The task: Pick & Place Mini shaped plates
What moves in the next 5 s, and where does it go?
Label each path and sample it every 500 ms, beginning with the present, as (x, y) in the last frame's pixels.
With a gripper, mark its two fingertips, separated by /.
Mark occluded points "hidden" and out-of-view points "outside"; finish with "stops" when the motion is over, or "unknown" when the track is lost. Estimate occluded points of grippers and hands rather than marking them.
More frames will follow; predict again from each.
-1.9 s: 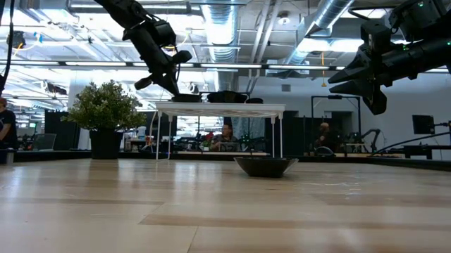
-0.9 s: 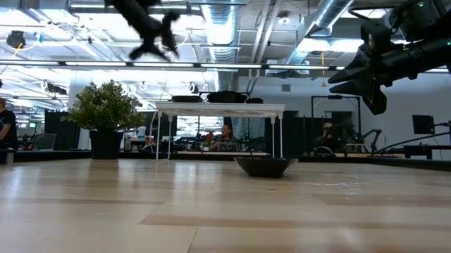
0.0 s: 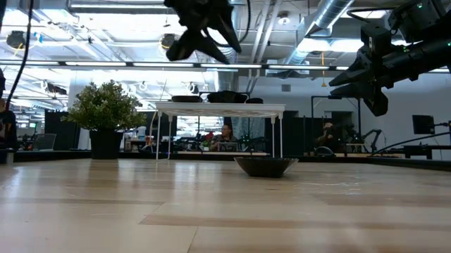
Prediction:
small black plate: (266, 167) (266, 167) (266, 167) (266, 167) (266, 167) (266, 167) (266, 167) (265, 167) (251, 112) (224, 44) (202, 20)
left gripper: (228, 63)/(240, 52) (245, 90)/(265, 72) (239, 118)/(262, 104) (227, 147)/(251, 139) (229, 157)/(252, 148) (229, 166)/(254, 157) (233, 172)/(251, 162) (238, 170)/(245, 163) (227, 114)/(230, 109) (205, 47)/(208, 43) (188, 22)/(190, 19)

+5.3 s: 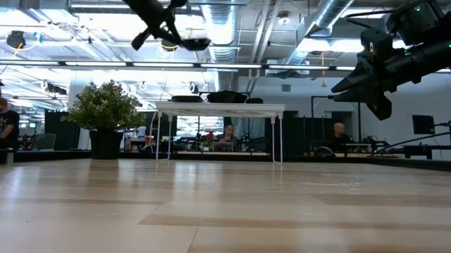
small black plate: (195, 44) (191, 74) (188, 92) (187, 98) stops
left gripper: (182, 46)/(183, 43) (179, 75)/(180, 72) (177, 92)/(179, 90) (175, 97)/(177, 95) (173, 97)/(177, 94) (171, 96)/(179, 93) (167, 54)/(174, 48) (166, 11)/(171, 1) (143, 9)/(139, 0) (128, 17)/(123, 4) (116, 31)/(110, 15)
right gripper: (333, 98)/(330, 90) (333, 98)/(330, 90) (333, 98)/(330, 90) (333, 98)/(330, 90) (333, 98)/(330, 90) (333, 98)/(330, 90) (333, 98)/(330, 90) (333, 98)/(330, 90) (329, 84)/(328, 75) (326, 71)/(327, 62) (326, 71)/(328, 61)

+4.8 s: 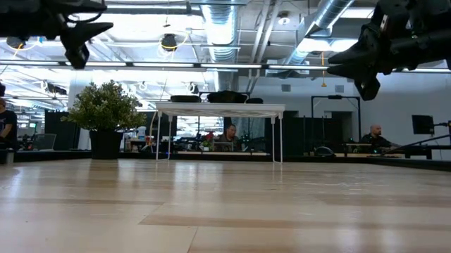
left gripper: (113, 25)/(107, 7) (120, 41)/(114, 26) (120, 53)/(115, 38) (120, 55)/(115, 42) (121, 58)/(116, 47) (121, 57)/(116, 47) (121, 57)/(116, 46) (121, 57)/(116, 46) (120, 45)/(114, 33) (118, 36)/(113, 24) (118, 36)/(113, 23)
right gripper: (326, 70)/(328, 61) (326, 71)/(328, 62) (345, 39)/(350, 29) (351, 52)/(357, 42) (351, 68)/(356, 58) (353, 66)/(358, 55) stops

